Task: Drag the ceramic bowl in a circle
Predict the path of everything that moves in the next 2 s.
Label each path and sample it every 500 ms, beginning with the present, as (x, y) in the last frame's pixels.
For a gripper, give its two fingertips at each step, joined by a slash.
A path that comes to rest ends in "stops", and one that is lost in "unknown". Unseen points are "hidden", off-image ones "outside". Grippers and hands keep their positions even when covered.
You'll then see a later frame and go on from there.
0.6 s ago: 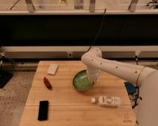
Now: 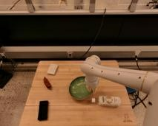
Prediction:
green ceramic bowl: (81, 88) (72, 90) (65, 89) (66, 82) (73, 78)
robot's right gripper: (92, 94)/(91, 94) (83, 95)/(82, 95) (77, 91)/(77, 91) (78, 85)/(77, 85) (85, 82)/(84, 81)

